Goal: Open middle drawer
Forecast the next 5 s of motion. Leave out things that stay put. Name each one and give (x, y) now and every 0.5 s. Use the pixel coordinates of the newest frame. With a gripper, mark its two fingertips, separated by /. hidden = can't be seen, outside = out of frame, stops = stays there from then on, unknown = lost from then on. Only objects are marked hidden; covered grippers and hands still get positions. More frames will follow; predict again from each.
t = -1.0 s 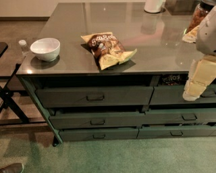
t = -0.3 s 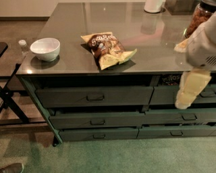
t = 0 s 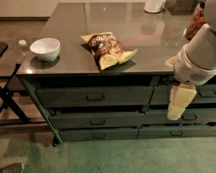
robot gripper: (173, 118)/(166, 63) (170, 123)/(164, 70) (157, 139)/(153, 91) (147, 149)/(145, 106) (144, 151)/(143, 108) (137, 150)/(138, 110) (131, 149)/(133, 113) (124, 151)/(128, 116) (121, 151)/(125, 118) (117, 148)/(123, 117) (114, 142)/(120, 114)

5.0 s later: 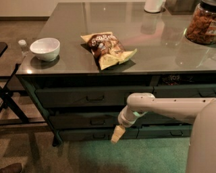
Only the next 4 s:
dark gray drawer with black handle: (98, 117) (98, 117) (98, 117) (97, 118) (97, 122) (97, 125) (97, 128) (97, 131) (97, 132)
robot gripper: (114, 142)/(120, 114) (111, 139)/(118, 113) (109, 137)/(116, 112) (109, 138)/(116, 115) (111, 141)/(117, 120) (113, 144)/(120, 124) (115, 147)/(122, 127) (118, 150)/(124, 130) (120, 154)/(127, 133)

